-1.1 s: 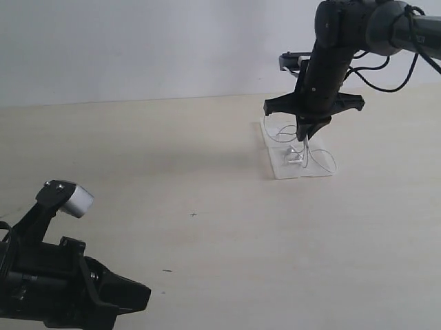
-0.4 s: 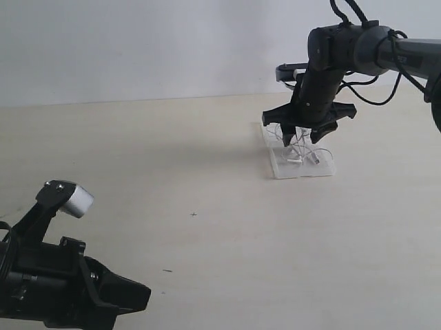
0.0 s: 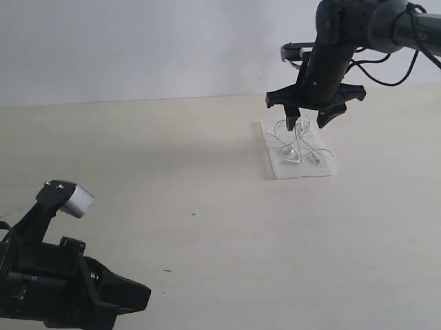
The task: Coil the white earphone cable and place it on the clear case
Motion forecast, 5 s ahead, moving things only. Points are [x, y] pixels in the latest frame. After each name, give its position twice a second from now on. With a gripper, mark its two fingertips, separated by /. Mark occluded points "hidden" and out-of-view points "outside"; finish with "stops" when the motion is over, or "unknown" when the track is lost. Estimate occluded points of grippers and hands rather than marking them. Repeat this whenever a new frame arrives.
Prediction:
robot's left gripper: [147, 299]/[148, 299] [120, 273]/[120, 274] [118, 268]/[119, 268] stops
robot's right gripper: [289, 128]/[320, 126] [324, 83]/[324, 83] [400, 54]/[401, 54] outside outside outside outside outside outside stops

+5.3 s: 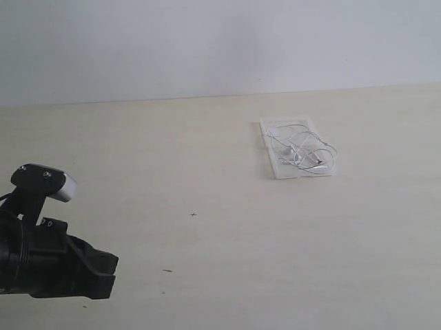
robot's left gripper: [114, 265]/[115, 265] outside outside outside outside outside outside outside stops

